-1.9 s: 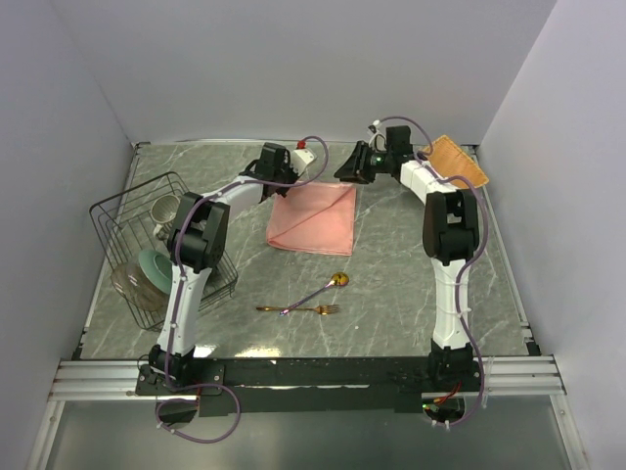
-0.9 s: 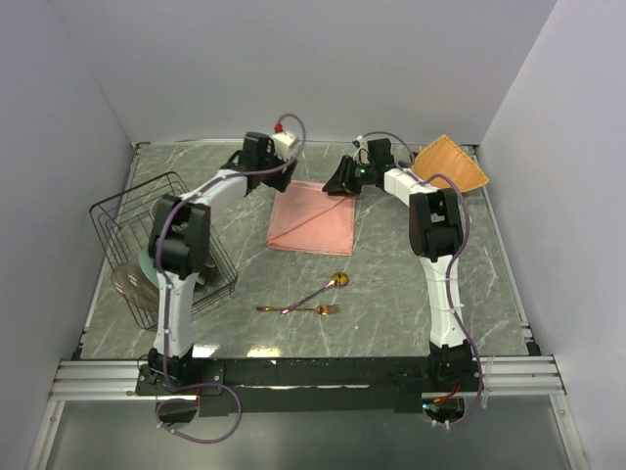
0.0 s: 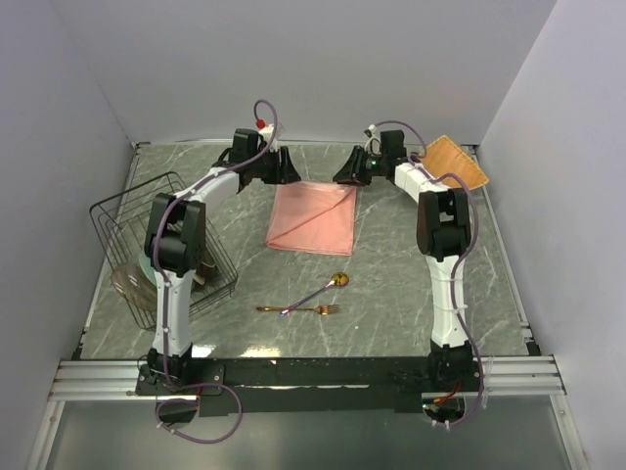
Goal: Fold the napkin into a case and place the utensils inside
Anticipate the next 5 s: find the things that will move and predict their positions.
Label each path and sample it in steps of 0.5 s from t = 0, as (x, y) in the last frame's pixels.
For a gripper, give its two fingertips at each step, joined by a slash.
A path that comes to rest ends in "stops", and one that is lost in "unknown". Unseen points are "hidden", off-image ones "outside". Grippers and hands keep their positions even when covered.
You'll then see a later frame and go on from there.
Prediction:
robot's left gripper: (289, 178)/(300, 178) (281, 179)/(292, 179) (283, 182)/(291, 182) (285, 185)/(286, 185) (281, 183)/(281, 183) (281, 183)/(281, 183) (280, 185)/(280, 185) (279, 185)/(279, 185) (279, 185)/(279, 185) (277, 187)/(281, 186) (287, 192)/(289, 192)
robot's right gripper: (333, 179)/(336, 182) (338, 182)/(342, 184) (340, 184)/(344, 186) (340, 183)/(344, 186) (339, 178)/(345, 181) (325, 176)/(328, 180) (328, 186)/(331, 191) (321, 182)/(326, 189) (297, 194)/(302, 199) (304, 201)/(308, 206) (305, 201)/(309, 206)

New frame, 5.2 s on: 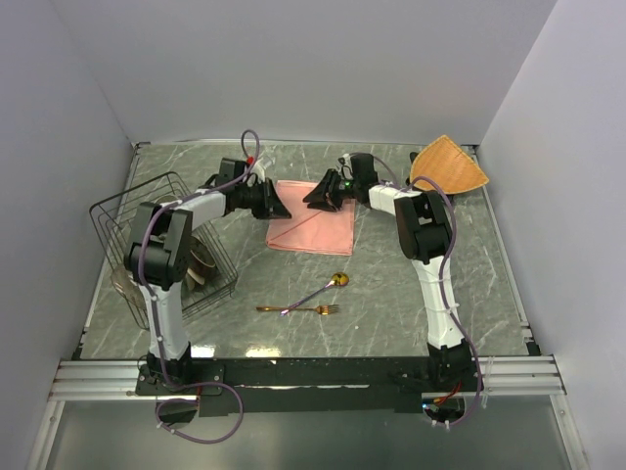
pink napkin: (313, 217) (313, 217) (313, 217) (313, 217) (313, 217) (312, 220) (310, 230) (309, 238) (312, 237) (321, 232) (330, 227)
robot's left gripper: (290, 216)/(291, 216) (280, 235)/(281, 234) (275, 240)/(278, 239) (286, 219)/(297, 223) (284, 242)/(294, 250) (267, 238)/(279, 243) (264, 241)/(273, 245) (260, 246)/(270, 250) (257, 246)/(264, 251) (278, 216)/(286, 224) (277, 212)/(291, 219)
robot's right gripper: (305, 201)/(309, 206) (305, 201)/(310, 206) (306, 199)/(311, 204) (315, 170)/(329, 178) (328, 167)/(346, 171) (330, 182)/(347, 187) (338, 217)/(355, 224) (349, 224)/(369, 232) (357, 200)/(377, 205) (357, 206)/(377, 210) (358, 222)/(378, 226)

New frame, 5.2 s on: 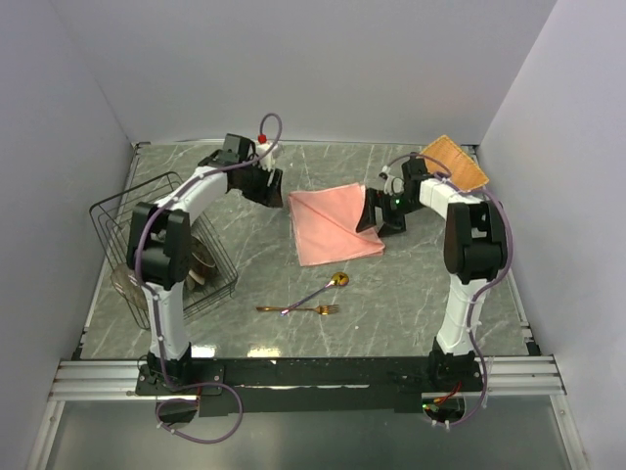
pink napkin: (334, 225) (331, 230) (333, 231) (333, 231) (333, 231) (331, 232) (331, 232) (331, 232) (329, 234) stops
robot's left gripper: (269, 200)/(283, 206) (282, 179)/(294, 184) (307, 187)/(313, 192) (341, 213)/(345, 219) (337, 220)/(340, 225) (334, 223)/(337, 228) (333, 224)/(336, 228) (333, 224)/(336, 228) (333, 224)/(336, 229) (296, 179)/(307, 188) (291, 181)/(299, 193)
robot's right gripper: (357, 231)/(376, 236) (360, 243)/(380, 246) (368, 188)/(383, 192) (365, 189)/(379, 193) (363, 191)/(377, 197) (365, 194)/(372, 200) (365, 196)/(368, 201) (362, 193)/(368, 203) (360, 196)/(361, 197) (355, 199)/(355, 199) (347, 196)/(347, 196)

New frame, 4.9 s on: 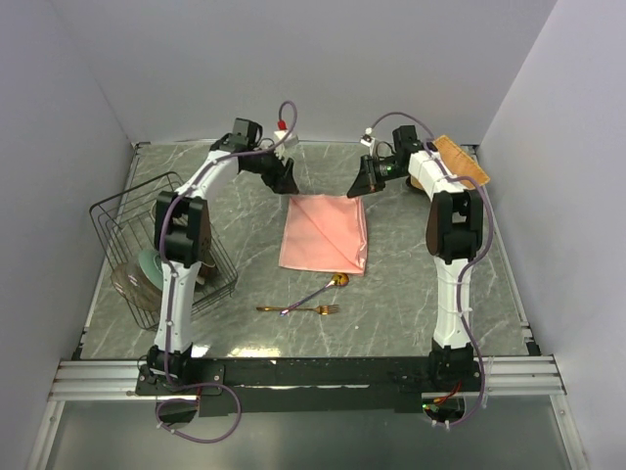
pink napkin: (325, 235) (326, 237) (327, 239) (328, 240) (325, 229) (325, 208) (331, 187) (325, 205) (322, 221) (321, 232) (321, 233)
robot's left gripper: (290, 180)/(298, 191) (300, 183)/(305, 200) (306, 191)/(306, 210) (306, 201)/(306, 205) (302, 193)/(302, 193) (299, 180)/(299, 180) (292, 149)/(292, 149) (283, 227)/(283, 227) (285, 241)/(285, 241) (287, 234)/(288, 251) (315, 234)/(316, 248)
robot's right gripper: (347, 196)/(347, 196) (343, 202)/(343, 202) (343, 204)/(343, 204) (341, 207)/(341, 207) (347, 202)/(347, 202) (350, 181)/(350, 181) (349, 153)/(349, 153) (334, 231)/(334, 231) (338, 252)/(338, 252) (353, 233)/(357, 218) (374, 215)/(381, 215)

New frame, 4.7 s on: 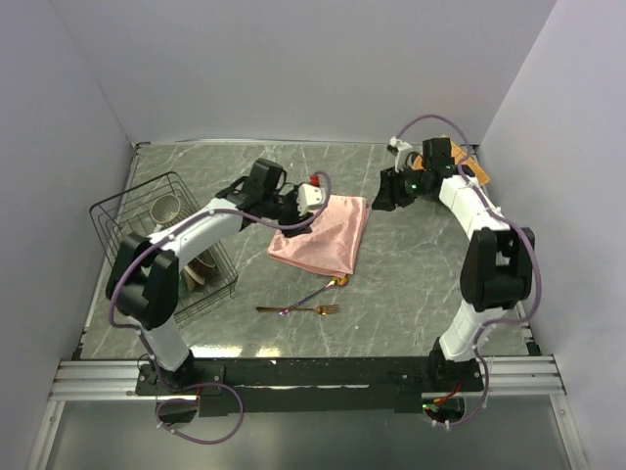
pink napkin: (321, 233) (321, 233) (317, 231) (312, 226) stops
robot's left gripper: (309, 215)/(312, 232) (306, 240)/(307, 255) (296, 242)/(297, 256) (289, 235)/(291, 248) (326, 235)/(327, 248) (335, 250)/(335, 255) (334, 250)/(334, 256) (333, 251)/(333, 256) (331, 253)/(331, 257) (327, 253)/(327, 253) (323, 258)/(323, 258)
robot's right gripper: (371, 207)/(381, 203) (373, 221)/(378, 221) (360, 213)/(363, 213) (345, 189)/(350, 189) (361, 215)/(366, 216) (360, 242)/(365, 245) (351, 257)/(357, 263) (343, 260)/(346, 263) (346, 263)/(346, 263) stops

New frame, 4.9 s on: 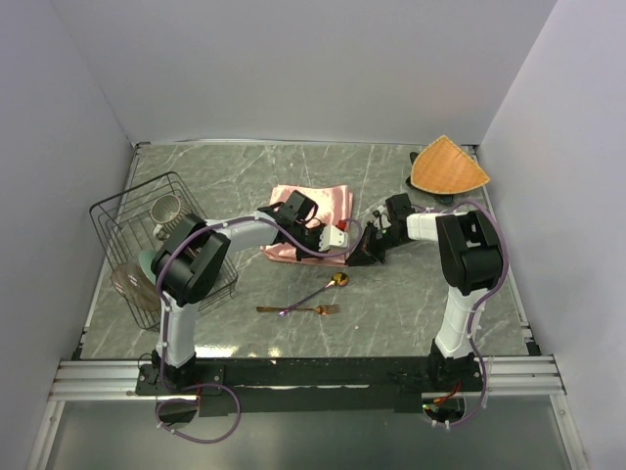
robot's left gripper: (323, 258)/(323, 258) (323, 261)/(323, 261) (324, 255)/(324, 266) (275, 225)/(280, 234) (265, 237)/(270, 248) (265, 257)/(265, 259) (263, 247)/(268, 262) (262, 178)/(277, 194) (262, 182)/(277, 195) (262, 184)/(277, 196) (290, 185)/(298, 192)
robot's right gripper: (346, 264)/(346, 264) (346, 263)/(346, 264) (351, 250)/(360, 256) (346, 225)/(355, 229) (344, 245)/(354, 248) (351, 251)/(351, 251) (347, 243)/(363, 249) (346, 186)/(363, 192) (346, 195)/(359, 201) (351, 196)/(354, 198) (352, 198)/(352, 198)

